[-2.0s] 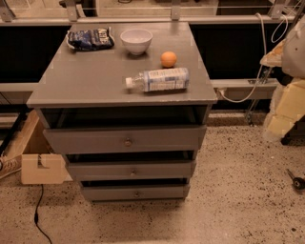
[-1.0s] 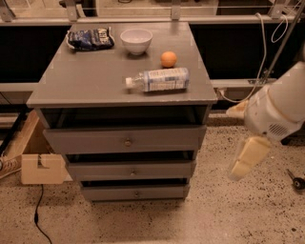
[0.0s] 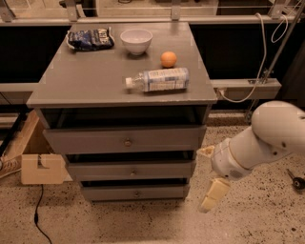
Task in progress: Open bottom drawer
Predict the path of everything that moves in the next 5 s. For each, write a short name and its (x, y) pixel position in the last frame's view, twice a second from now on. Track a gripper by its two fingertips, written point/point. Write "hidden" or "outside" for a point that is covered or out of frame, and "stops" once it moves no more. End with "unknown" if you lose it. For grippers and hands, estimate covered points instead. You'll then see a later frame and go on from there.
robot gripper with yellow fingers: (197, 152)/(203, 211) (189, 162)/(196, 217) (182, 173)/(189, 224) (176, 182)/(184, 228) (173, 184)/(183, 229) (172, 190)/(181, 230) (173, 192)/(181, 230) (170, 190)/(177, 226) (168, 187)/(174, 224) (165, 185)/(170, 221) (162, 182)/(168, 219)

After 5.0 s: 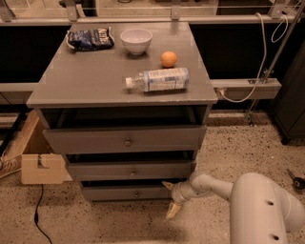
gray drawer with round knob: (135, 190) (135, 190) (135, 190) (135, 191) (135, 193) (135, 197) stops
robot gripper with yellow fingers: (162, 182)/(168, 219) (160, 180)/(166, 216) (159, 179)/(163, 214) (157, 182)/(159, 205) (157, 187)/(158, 198) (157, 194)/(158, 205) (158, 194)/(159, 205) (158, 194)/(159, 205) (158, 189)/(162, 213) (157, 185)/(165, 222) (158, 190)/(164, 225)

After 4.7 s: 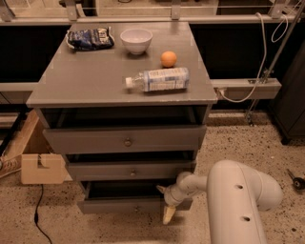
gray drawer with round knob: (135, 197) (135, 197) (135, 200) (135, 203) (135, 206) (135, 207) stops
robot gripper with yellow fingers: (157, 186)/(165, 224) (158, 191)/(164, 226) (158, 198)/(162, 222) (159, 206)/(160, 218) (160, 211)/(161, 223) (159, 212)/(161, 224) (160, 215)/(161, 228) (159, 214)/(162, 231) (159, 210)/(166, 239) (162, 206)/(172, 242) (172, 204)/(183, 242)

